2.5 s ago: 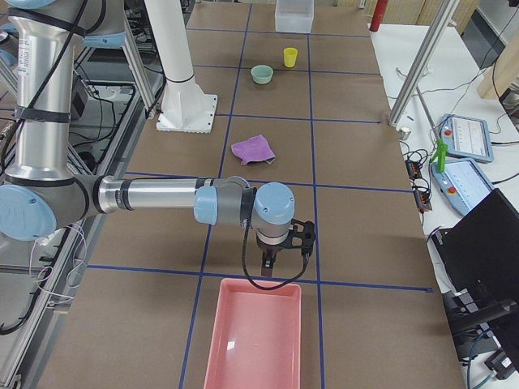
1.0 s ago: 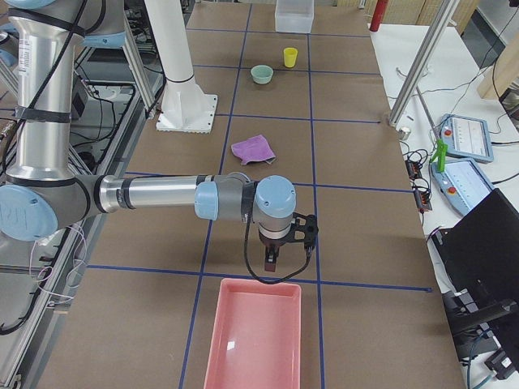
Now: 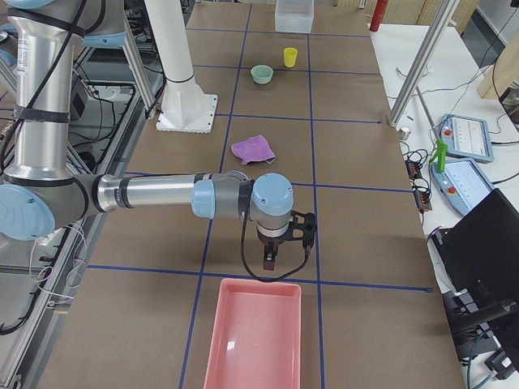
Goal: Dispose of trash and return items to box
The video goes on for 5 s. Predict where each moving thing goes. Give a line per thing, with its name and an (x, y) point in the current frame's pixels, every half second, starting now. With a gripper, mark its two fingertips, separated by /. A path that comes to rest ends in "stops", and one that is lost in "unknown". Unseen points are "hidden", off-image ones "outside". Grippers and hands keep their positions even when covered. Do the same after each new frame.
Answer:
yellow cup: (290, 57) (290, 57) (290, 57) (290, 57) (290, 57) (293, 44) (298, 24) (299, 6) (296, 2) (295, 4) (293, 7)
robot's left gripper: outside (293, 12)/(294, 19) (293, 38)/(296, 44) (291, 46)/(294, 51) (288, 52)/(290, 56) (287, 53)/(287, 54) (294, 29)/(294, 29) outside outside outside (290, 6)/(290, 6)

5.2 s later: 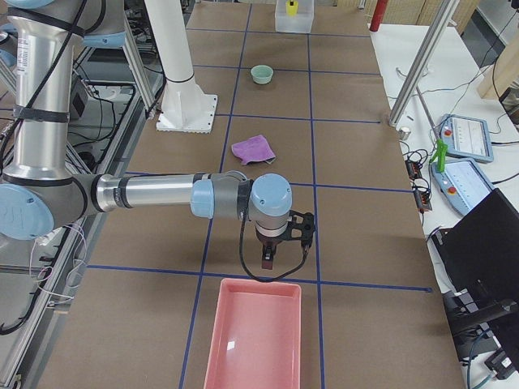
light green bowl: (262, 75) (262, 75) (262, 75) (262, 75) (262, 75) (262, 75) (262, 75) (262, 74) (262, 72) (263, 71) (272, 55)
robot's left gripper: (289, 8)/(289, 8) (287, 12)/(287, 13) (290, 9)/(290, 12) outside/(299, 0) outside/(304, 1) (290, 29)/(294, 35) (271, 57)/(274, 63) (260, 63)/(263, 69) (258, 73)/(260, 78) (259, 73)/(259, 73) (270, 51)/(270, 51)

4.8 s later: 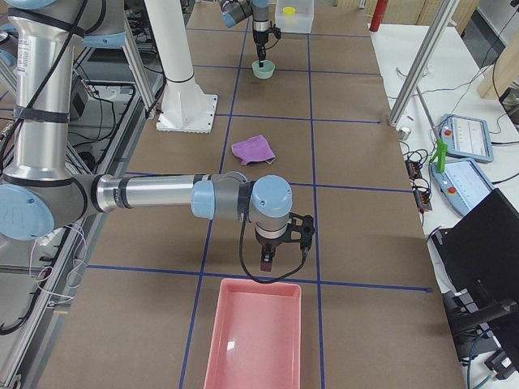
light green bowl: (263, 70) (283, 35) (293, 10) hidden hidden hidden (298, 6) (298, 7) stops
robot's left gripper: (263, 63)/(263, 63) (282, 34)/(282, 34) (293, 9)/(293, 9) (294, 0)/(294, 0) outside outside outside/(296, 0) outside outside outside outside
robot's right gripper: (271, 235)/(267, 264) (272, 235)/(268, 264) (273, 234)/(269, 263) (273, 233)/(269, 262) (273, 233)/(269, 262) (273, 232)/(269, 261) (272, 232)/(269, 261) (273, 232)/(269, 260) (273, 227)/(271, 256) (274, 200)/(274, 227) (273, 166)/(272, 189)

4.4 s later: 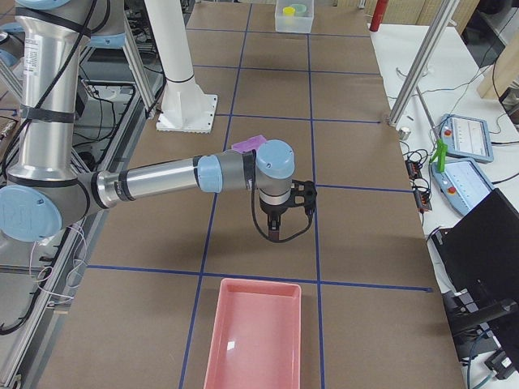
purple cloth: (254, 150) (254, 150) (254, 150) (254, 150) (254, 150) (254, 150) (255, 150) (263, 141) (271, 131) (282, 141) (300, 207)
robot's left gripper: outside outside stops
robot's right gripper: (274, 209)/(274, 236) (273, 175)/(273, 199) (268, 145)/(266, 165) (262, 130)/(260, 147) (258, 135)/(256, 152) (257, 140)/(256, 155) (258, 145)/(258, 149) (265, 137)/(265, 137) (276, 116)/(276, 117) (299, 136)/(299, 137) (315, 186)/(315, 188)

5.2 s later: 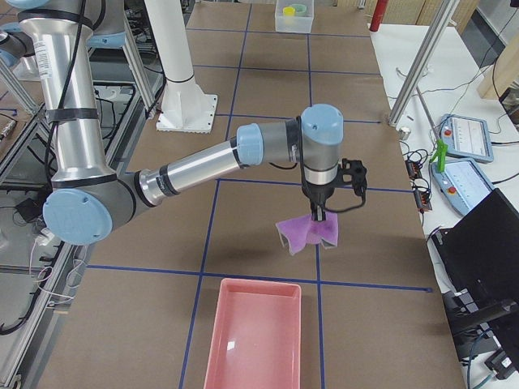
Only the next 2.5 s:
purple cloth: (307, 232) (283, 297) (264, 315) (251, 327) stops
robot's left gripper: outside outside/(303, 1) outside/(303, 2) outside/(302, 2) outside/(297, 3) outside
robot's right gripper: (316, 216)/(316, 217) (287, 288)/(287, 289) (261, 305)/(261, 311) (275, 292)/(275, 325) (298, 263)/(300, 298) (299, 247)/(301, 278)

